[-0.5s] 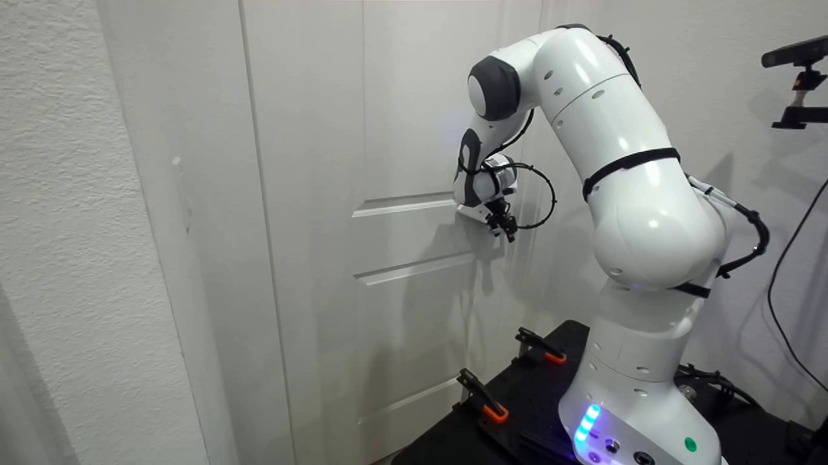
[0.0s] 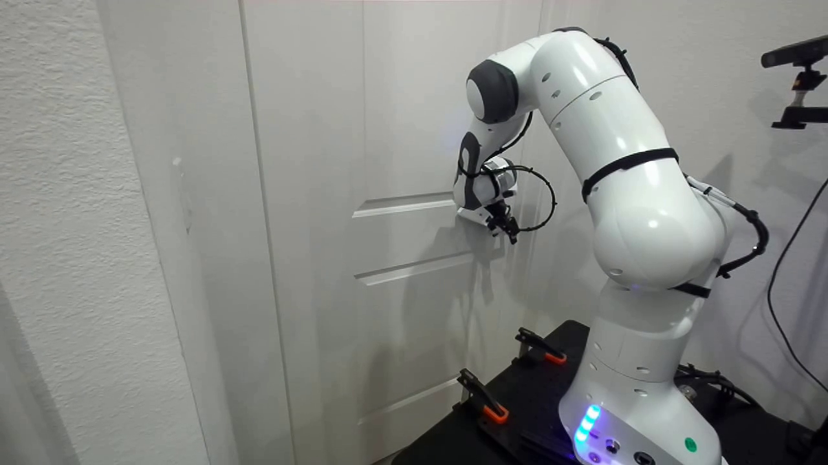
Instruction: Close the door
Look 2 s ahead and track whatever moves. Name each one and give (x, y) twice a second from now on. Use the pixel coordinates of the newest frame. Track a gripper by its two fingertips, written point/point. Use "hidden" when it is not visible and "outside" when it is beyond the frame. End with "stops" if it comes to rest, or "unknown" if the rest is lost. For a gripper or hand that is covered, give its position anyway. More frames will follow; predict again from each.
gripper: (514, 242)/(496, 235) (509, 238)/(492, 229) (487, 218)/(473, 204) (476, 199)/(462, 185) (474, 185)/(457, 174)

